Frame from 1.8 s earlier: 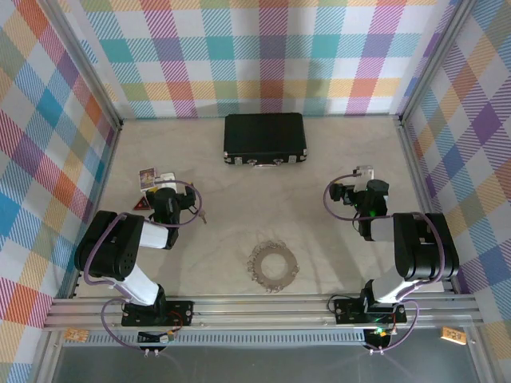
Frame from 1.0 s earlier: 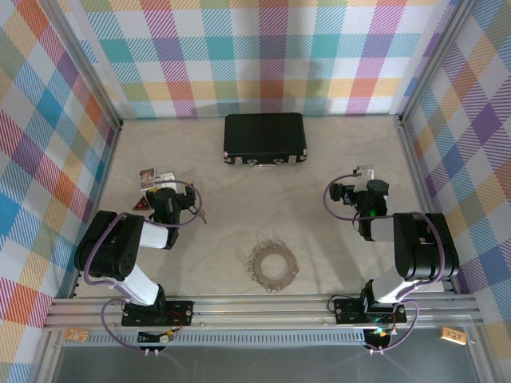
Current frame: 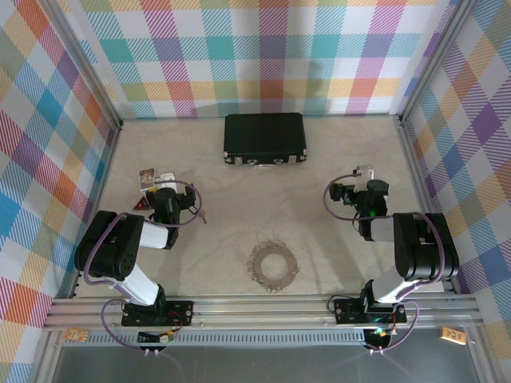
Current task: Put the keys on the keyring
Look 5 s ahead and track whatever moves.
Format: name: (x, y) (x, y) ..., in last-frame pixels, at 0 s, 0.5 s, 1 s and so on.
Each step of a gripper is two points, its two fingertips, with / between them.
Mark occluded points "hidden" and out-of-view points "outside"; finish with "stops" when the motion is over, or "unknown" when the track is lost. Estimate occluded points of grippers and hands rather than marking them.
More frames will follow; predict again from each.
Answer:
robot's left gripper: (158, 188)/(185, 184) (158, 188)/(185, 184) (158, 188)/(185, 184) (155, 186)/(183, 182) (177, 180)/(202, 174) (220, 227)/(241, 226) (232, 236)/(248, 234) (235, 237)/(255, 237) (234, 237)/(253, 236) (235, 238)/(247, 237) (234, 238)/(246, 237)
robot's right gripper: (335, 182)/(361, 180) (335, 182)/(361, 180) (335, 182)/(361, 180) (339, 178)/(365, 176) (329, 183)/(355, 188) (295, 229)/(315, 229) (286, 249)/(299, 248) (279, 245)/(288, 245) (272, 243)/(279, 241) (264, 243)/(270, 241) (261, 245)/(266, 243)

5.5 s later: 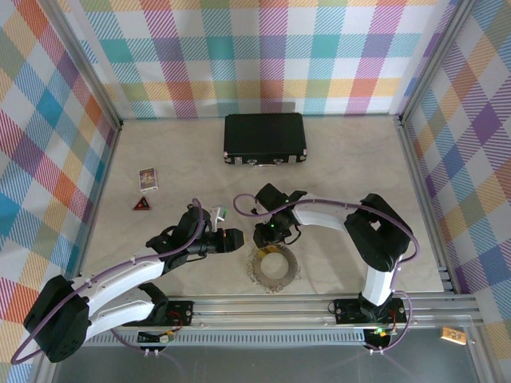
metal disc with keyrings: (275, 266) (275, 267) (272, 263) (260, 246) (260, 244) (270, 252) (271, 236) (263, 235) (267, 237) (263, 243) (263, 247)
robot's left gripper: (233, 239)/(244, 238) (233, 238)/(244, 237) (233, 234)/(244, 234) (242, 224)/(246, 229) (245, 222)/(245, 227) (251, 221)/(251, 226) (241, 183)/(249, 184) (230, 185)/(247, 185) (232, 187)/(250, 185) (234, 188)/(257, 183) (238, 194)/(260, 196)
robot's right gripper: (259, 246)/(264, 244) (261, 246)/(263, 245) (264, 243)/(264, 243) (263, 240)/(263, 240) (265, 239)/(265, 239) (266, 232)/(266, 232) (271, 229)/(271, 229) (269, 229)/(269, 229) (270, 230)/(270, 229) (269, 230)/(269, 229) (267, 233)/(267, 233)

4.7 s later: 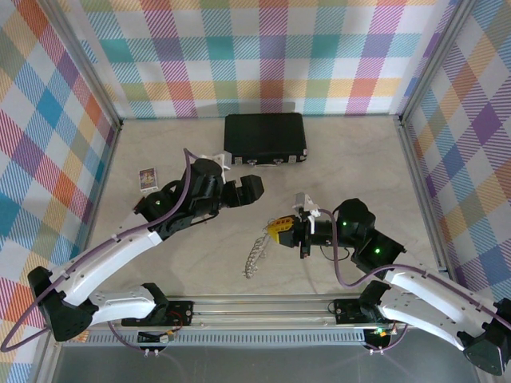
metal disc with keyrings: (259, 247) (266, 247) (267, 243) (263, 251) (259, 247) (259, 232) (258, 241) (254, 236) (257, 246) (262, 252) (263, 252)
robot's left gripper: (234, 189)/(259, 184) (243, 193)/(261, 200) (250, 213)/(254, 232) (253, 221)/(254, 236) (257, 222)/(258, 232) (258, 225)/(259, 228) (258, 226)/(258, 227) (256, 228)/(256, 229) (255, 237)/(255, 237) stops
robot's right gripper: (269, 230)/(269, 230) (266, 235)/(266, 235) (266, 239)/(266, 239) (266, 235)/(266, 235) (264, 231)/(264, 231) (263, 228)/(263, 228) (264, 233)/(264, 224) (275, 239)/(275, 226) (268, 239)/(268, 229) (264, 244)/(263, 239) (260, 248)/(260, 247)

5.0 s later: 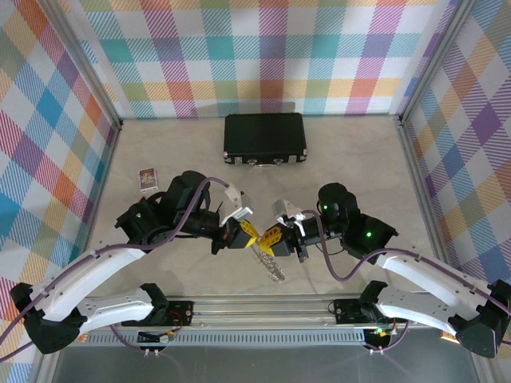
metal disc with keyrings: (263, 252) (258, 248) (257, 243) (259, 252) (258, 250) (256, 246) (258, 254) (257, 252) (259, 249) (261, 243) (262, 240)
robot's left gripper: (257, 238)/(257, 238) (258, 239)/(258, 239) (259, 237)/(259, 237) (259, 238)/(259, 238) (258, 238)/(258, 238) (258, 238)/(258, 238) (258, 239)/(258, 239) (254, 233)/(255, 242) (255, 226)/(255, 236) (258, 223)/(258, 231) (261, 224)/(261, 229)
robot's right gripper: (260, 247)/(260, 247) (259, 247)/(259, 247) (260, 250)/(260, 250) (267, 255)/(264, 241) (265, 252)/(263, 238) (265, 250)/(264, 233) (261, 244)/(260, 236) (261, 243)/(261, 243) (261, 243)/(260, 243) (265, 234)/(265, 233) (265, 230)/(265, 230)

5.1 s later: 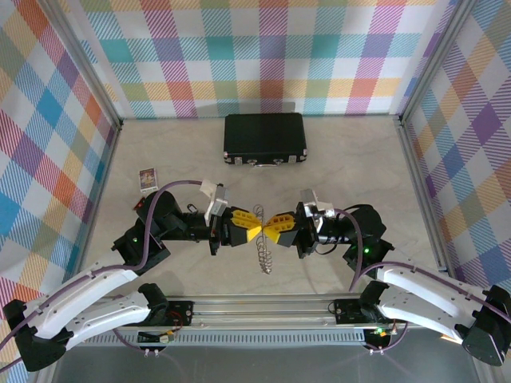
metal disc with keyrings: (262, 239) (262, 243) (264, 244) (264, 246) (263, 248) (262, 245) (262, 245) (266, 247) (269, 248) (266, 246) (262, 243)
robot's left gripper: (261, 225)/(261, 228) (261, 227)/(261, 228) (261, 226)/(261, 227) (261, 234)/(261, 234) (261, 235)/(261, 236) (255, 228)/(257, 240) (258, 224)/(260, 232) (259, 227)/(259, 233) stops

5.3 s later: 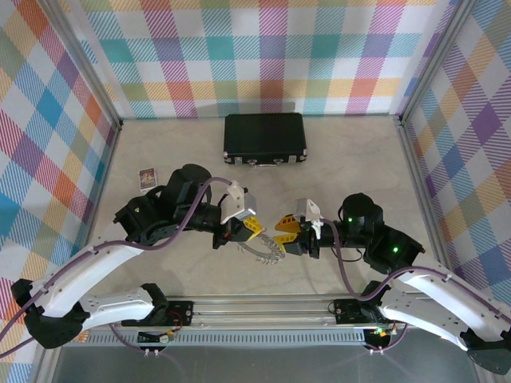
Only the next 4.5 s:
robot's left gripper: (260, 230)/(260, 231) (258, 234)/(258, 235) (259, 235)/(259, 235) (259, 230)/(260, 238) (256, 222)/(260, 235) (254, 221)/(257, 232) (250, 228)/(252, 238) (255, 231)/(255, 238) (259, 232)/(259, 234) (261, 230)/(261, 233)
robot's right gripper: (274, 239)/(276, 229) (267, 238)/(268, 228) (262, 238)/(262, 232) (262, 234)/(262, 233) (264, 228)/(264, 228) (265, 225)/(265, 225) (264, 232)/(264, 231) stops

